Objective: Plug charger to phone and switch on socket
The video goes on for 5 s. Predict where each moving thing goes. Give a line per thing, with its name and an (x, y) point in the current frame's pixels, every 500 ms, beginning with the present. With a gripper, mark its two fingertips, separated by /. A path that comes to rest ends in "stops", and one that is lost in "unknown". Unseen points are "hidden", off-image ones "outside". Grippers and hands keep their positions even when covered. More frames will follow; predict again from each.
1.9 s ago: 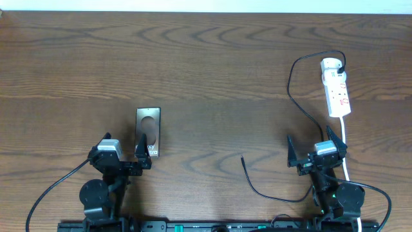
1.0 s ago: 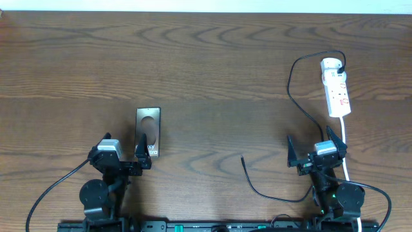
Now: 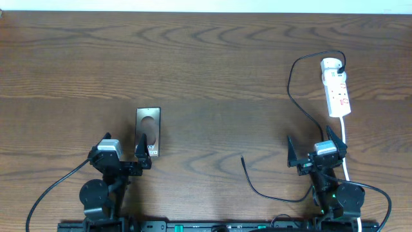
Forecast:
robot's left gripper: (111, 135)/(145, 136) (111, 135)/(145, 136) (111, 135)/(145, 136) (111, 135)/(145, 136) (111, 135)/(145, 136) (111, 135)/(145, 136) (103, 106)/(138, 106) (96, 70)/(131, 64) (97, 70)/(132, 63) (111, 77)/(146, 74) (124, 86)/(156, 83)

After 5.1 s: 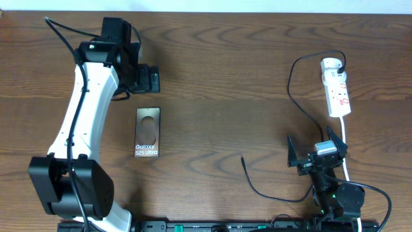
robot's left gripper: (124, 89)/(157, 86) (134, 105)/(164, 104) (136, 117)/(166, 115) (134, 129)/(164, 128) (135, 132)/(164, 131) (134, 135)/(163, 134) (135, 136)/(163, 135) (135, 134)/(164, 134) (140, 133)/(159, 134) stops

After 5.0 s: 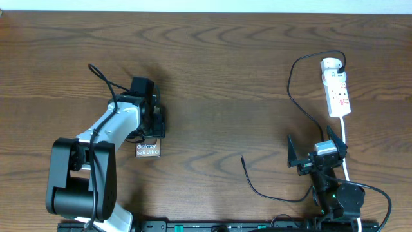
Galaxy smartphone: (149, 132) (149, 129) (149, 126) (150, 112) (151, 96) (152, 84) (153, 82) (148, 82) (148, 101) (145, 109) (145, 108)
robot's left gripper: (139, 133)/(159, 134) (139, 133)/(159, 134) (139, 130)/(159, 130) (142, 99)/(163, 93) (142, 91)/(144, 70) (157, 94)/(150, 68) (158, 94)/(150, 68) (151, 92)/(146, 67) (141, 114)/(151, 94) (136, 117)/(149, 98) (136, 116)/(148, 97)
robot's right gripper: (289, 136)/(325, 127) (289, 136)/(325, 127) (289, 136)/(325, 127) (289, 136)/(325, 127) (289, 136)/(325, 127) (289, 136)/(325, 127) (289, 136)/(325, 127) (289, 136)/(325, 127) (289, 136)/(325, 127) (289, 136)/(325, 127) (289, 130)/(326, 119)

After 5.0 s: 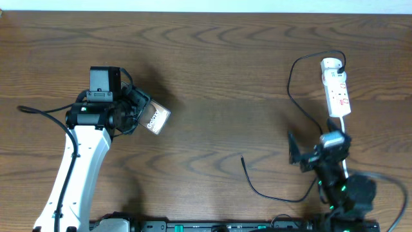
robot's left gripper: (136, 116)/(148, 97) (137, 116)/(146, 96) (140, 120)/(143, 96) (141, 122)/(142, 99) (144, 124)/(142, 101) (148, 124)/(143, 101) stops
robot's right gripper: (289, 130)/(326, 119) (263, 61)/(278, 49) (213, 78)/(212, 82) (171, 100)/(175, 98) (158, 106)/(167, 103) (154, 108)/(165, 104) (148, 114)/(158, 109) (146, 116)/(155, 112) stops

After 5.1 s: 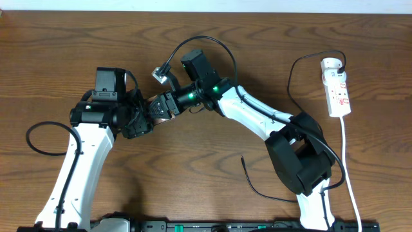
Galaxy smartphone: (147, 113) (147, 113) (147, 113) (147, 114) (147, 114) (148, 113) (159, 100) (176, 66) (162, 52) (158, 54) (155, 54)
robot's left gripper: (149, 124)/(142, 102) (148, 124)/(141, 102) (148, 124)/(141, 102) (148, 124)/(141, 102) (145, 116)/(141, 104) (148, 121)/(140, 95) (154, 117)/(150, 87) (155, 100)/(154, 70) (151, 76)/(149, 47) (145, 58)/(144, 35) (144, 58)/(145, 34)
robot's right gripper: (145, 115)/(152, 111) (145, 114)/(151, 111) (146, 114)/(150, 111) (148, 112)/(149, 112) (150, 113)/(150, 113) (149, 112)/(150, 112) (163, 98)/(163, 98) (183, 61)/(183, 61) (167, 53)/(167, 54) (163, 56)/(163, 57) (159, 53)/(159, 54)

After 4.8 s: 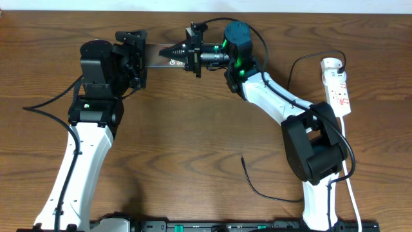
Galaxy smartphone: (156, 55) (154, 54) (151, 53) (148, 52) (146, 53) (144, 54) (139, 54) (118, 52) (131, 59) (136, 61) (158, 68)
robot's left gripper: (144, 61)/(145, 30) (144, 52)/(145, 40) (144, 51)/(145, 42) (144, 46)/(144, 44) (144, 46)/(144, 44) (144, 48)/(144, 47) (133, 47)/(133, 45) (116, 41)/(116, 40) (132, 49)/(132, 49) (133, 50)/(133, 49) (154, 54)/(154, 54)
robot's right gripper: (161, 55)/(161, 55) (159, 53)/(159, 54) (154, 54)/(154, 55) (154, 53)/(154, 54) (154, 53)/(154, 54) (149, 44)/(153, 70) (154, 43)/(157, 70) (168, 49)/(171, 63) (197, 37)/(198, 49) (216, 54)/(229, 70) (267, 49)/(298, 55)

